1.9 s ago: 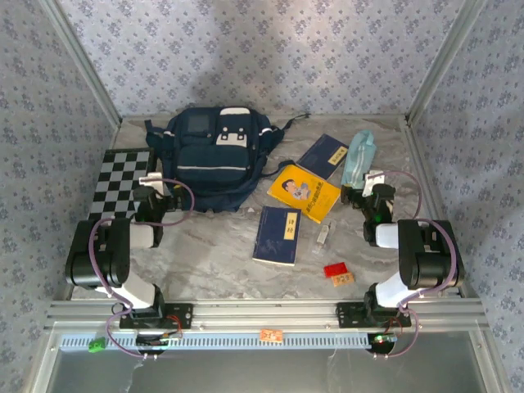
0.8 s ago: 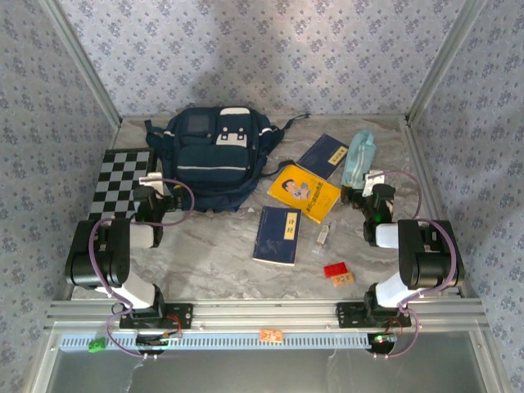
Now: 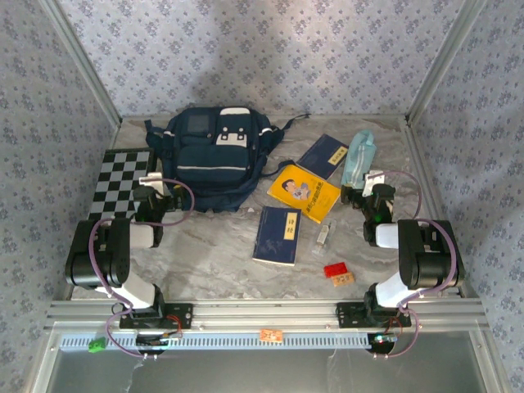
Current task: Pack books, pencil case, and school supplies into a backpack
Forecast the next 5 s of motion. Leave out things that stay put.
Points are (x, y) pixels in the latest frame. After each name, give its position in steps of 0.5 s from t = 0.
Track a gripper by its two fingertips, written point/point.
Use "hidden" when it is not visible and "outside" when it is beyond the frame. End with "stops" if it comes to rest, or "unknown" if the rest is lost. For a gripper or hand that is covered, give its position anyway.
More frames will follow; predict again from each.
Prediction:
navy backpack: (214, 159) (214, 159) (214, 159) (214, 159) (214, 159) (213, 158) (215, 164) (216, 173) (215, 181) stops
left gripper: (178, 188)/(178, 196) (177, 180)/(178, 190) (173, 174)/(176, 183) (182, 184)/(185, 193) (195, 185)/(198, 194) (201, 186)/(204, 195) (201, 189)/(204, 198) (201, 194)/(203, 203) (200, 200)/(202, 209) (212, 208)/(215, 216) (219, 210)/(222, 218)
right gripper: (343, 189)/(343, 199) (346, 183)/(345, 194) (363, 177)/(359, 188) (302, 184)/(300, 195) (258, 171)/(256, 180) (243, 170)/(242, 178) (243, 181)/(242, 189) (244, 185)/(243, 192) (249, 182)/(247, 189) (256, 178)/(254, 185) (260, 174)/(259, 182)

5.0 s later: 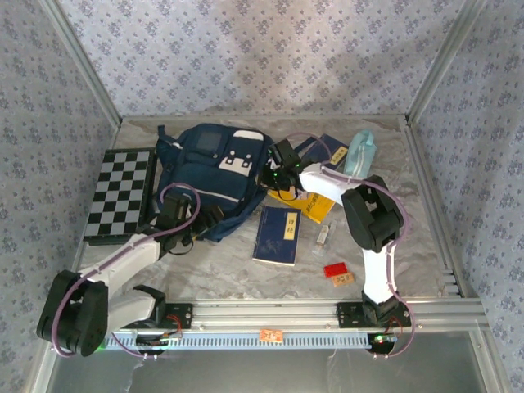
navy backpack: (214, 178) (237, 165) (237, 164) (235, 164) (234, 163) (233, 161) (233, 160) (233, 160) (233, 160) (232, 160) (236, 158)
left gripper: (219, 210)/(222, 218) (209, 180)/(211, 188) (201, 174)/(204, 183) (225, 196)/(227, 205) (244, 212)/(244, 221) (257, 217)/(255, 226) (259, 210)/(258, 219) (257, 199)/(256, 207) (251, 196)/(250, 203) (243, 197)/(242, 204) (228, 199)/(228, 205)
right gripper: (260, 174)/(259, 182) (263, 182)/(263, 189) (255, 190)/(254, 197) (260, 188)/(260, 195) (264, 186)/(264, 193) (264, 181)/(264, 187) (263, 176)/(262, 182) (262, 176)/(261, 181) (261, 176)/(261, 182) (260, 177)/(260, 183) (266, 175)/(265, 181)

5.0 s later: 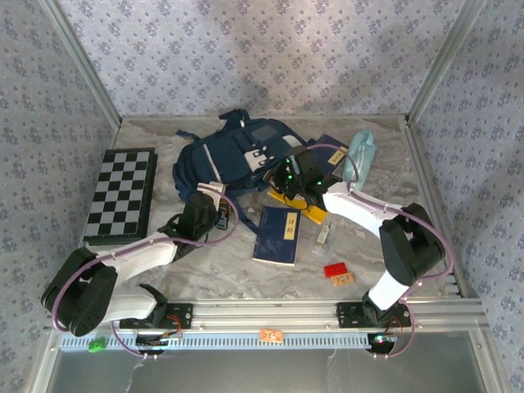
navy backpack: (236, 158) (227, 162) (227, 165) (227, 165) (229, 163) (231, 164) (235, 165) (236, 165) (243, 162) stops
left gripper: (228, 199)/(228, 205) (251, 202)/(251, 210) (255, 200)/(255, 207) (254, 202)/(254, 209) (240, 204)/(240, 211) (237, 205)/(237, 211) (245, 204)/(245, 210) (244, 204)/(244, 210) (242, 205)/(242, 211) (251, 204)/(251, 210) (248, 201)/(248, 207)
right gripper: (266, 175)/(265, 181) (268, 152)/(266, 161) (256, 179)/(257, 189) (258, 181)/(259, 189) (265, 168)/(264, 176) (267, 156)/(264, 166) (251, 190)/(263, 205) (262, 180)/(260, 189) (272, 168)/(271, 177) (266, 186)/(282, 202) (267, 188)/(273, 199)

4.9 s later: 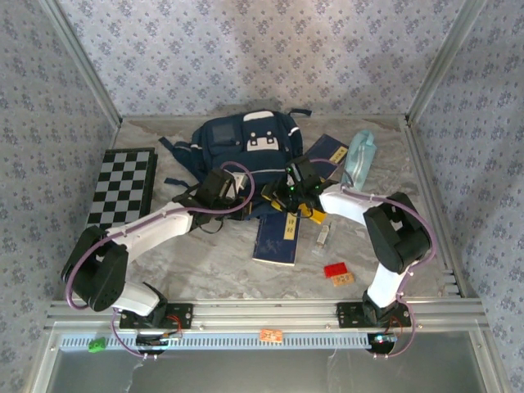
left gripper: (252, 203)/(252, 210) (232, 192)/(232, 198) (237, 197)/(237, 202) (242, 199)/(242, 204) (241, 198)/(241, 203) (219, 180)/(219, 185) (213, 170)/(213, 175) (220, 182)/(220, 189) (228, 194)/(228, 202) (235, 206)/(236, 215) (260, 231)/(260, 240)
right gripper: (263, 191)/(271, 204) (284, 176)/(282, 182) (264, 184)/(280, 198) (252, 189)/(274, 206) (259, 192)/(268, 201) (270, 183)/(271, 188) (269, 183)/(270, 189) (273, 192)/(274, 200) (278, 201)/(277, 210) (282, 210)/(281, 221) (289, 225)/(289, 235)

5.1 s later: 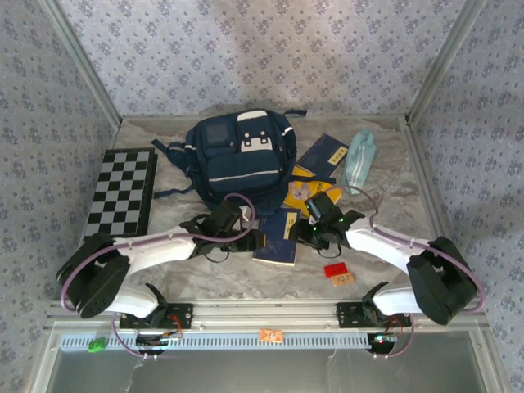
dark blue book with yellow label: (277, 236) (276, 236) (275, 236) (274, 236) (275, 236) (281, 236) (286, 235) (270, 228) stops
left gripper: (265, 236)/(265, 245) (266, 236)/(266, 245) (267, 236)/(266, 245) (267, 237)/(266, 245) (267, 237)/(267, 245) (262, 230)/(262, 238) (257, 217)/(259, 228) (254, 215)/(257, 227) (256, 223)/(257, 233) (260, 232)/(259, 242) (264, 233)/(261, 239)
right gripper: (291, 228)/(291, 238) (287, 229)/(290, 238) (283, 231)/(290, 238) (282, 232)/(291, 238) (287, 233)/(290, 239) (290, 229)/(290, 234) (288, 222)/(289, 227) (280, 222)/(280, 227) (280, 227)/(281, 232) (283, 233)/(285, 237) (284, 233)/(286, 237)

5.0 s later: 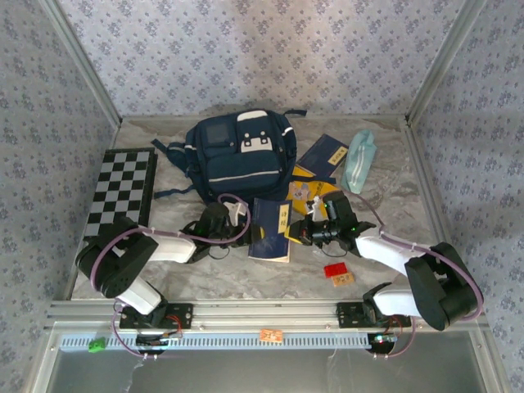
navy backpack: (241, 165) (241, 165) (241, 165) (241, 165) (241, 165) (240, 165) (240, 164) (239, 164) (236, 169) (230, 177) (230, 182)
dark blue book with yellow label: (270, 230) (275, 222) (276, 205) (280, 192) (292, 195) (301, 196) (307, 198) (312, 199) (311, 198) (284, 201) (258, 191)
left gripper: (264, 233)/(261, 239) (267, 226)/(264, 231) (268, 210)/(265, 215) (267, 196)/(265, 200) (258, 187)/(257, 196) (255, 183)/(253, 193) (255, 183)/(251, 191) (255, 183)/(250, 189) (251, 171)/(246, 176) (242, 163)/(237, 167) (237, 161)/(233, 165)
right gripper: (284, 233)/(286, 237) (287, 219)/(300, 235) (285, 211)/(292, 221) (286, 205)/(288, 210) (299, 208)/(301, 212) (308, 209)/(309, 213) (313, 209)/(315, 213) (318, 210)/(320, 214) (318, 209)/(319, 213) (291, 211)/(293, 215) (263, 196)/(264, 201)

